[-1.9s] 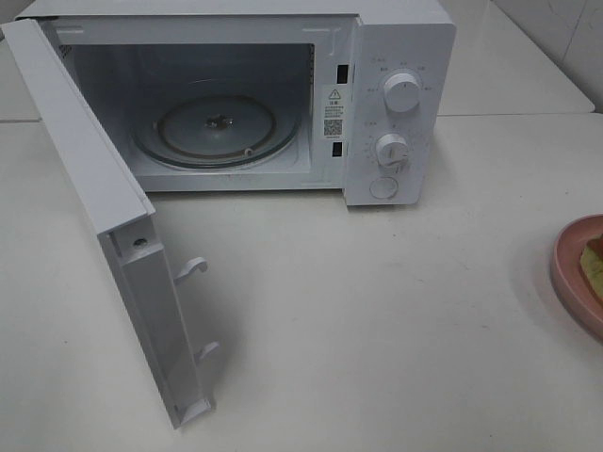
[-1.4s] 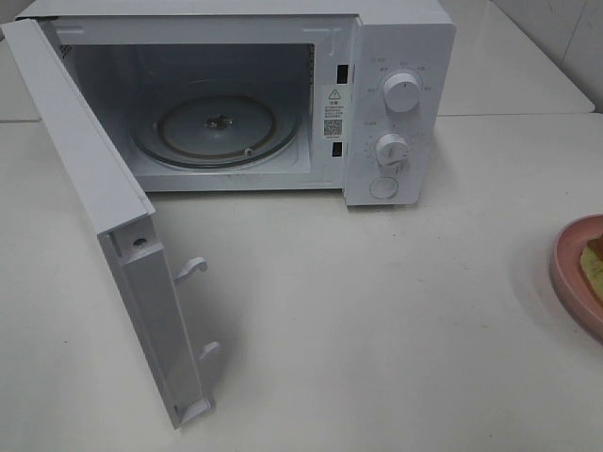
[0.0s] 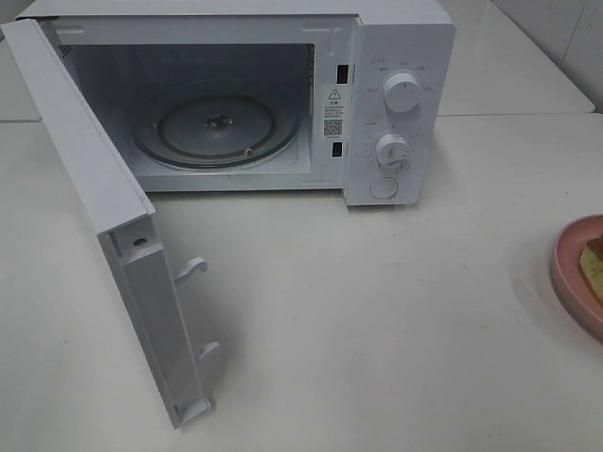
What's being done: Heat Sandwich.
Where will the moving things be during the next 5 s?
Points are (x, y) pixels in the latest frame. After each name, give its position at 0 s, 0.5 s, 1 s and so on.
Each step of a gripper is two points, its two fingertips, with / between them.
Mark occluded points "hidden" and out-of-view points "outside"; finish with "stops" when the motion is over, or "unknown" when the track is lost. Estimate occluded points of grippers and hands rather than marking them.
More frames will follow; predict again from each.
white microwave door: (102, 203) (102, 203) (102, 203) (102, 203) (102, 203) (102, 203) (123, 195) (157, 182) (207, 127) (204, 123) (201, 120)
left gripper: outside outside outside outside outside outside outside (84, 127)/(88, 176) (169, 105)/(181, 148) (225, 96)/(243, 135) (280, 88)/(305, 123)

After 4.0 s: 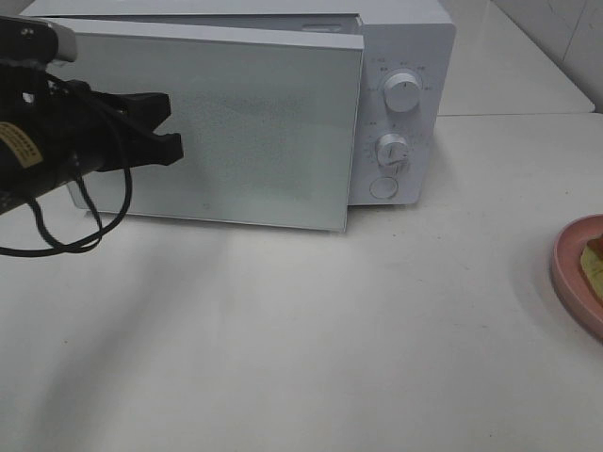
white microwave door: (207, 127) (204, 123) (201, 120) stops
left gripper: (169, 105)/(181, 148) (225, 96)/(243, 135) (280, 88)/(305, 123) (324, 82)/(356, 114) (321, 88)/(359, 119) (318, 93)/(362, 123) (299, 116)/(355, 146) (219, 205)/(306, 241) (111, 219)/(208, 246) outside outside

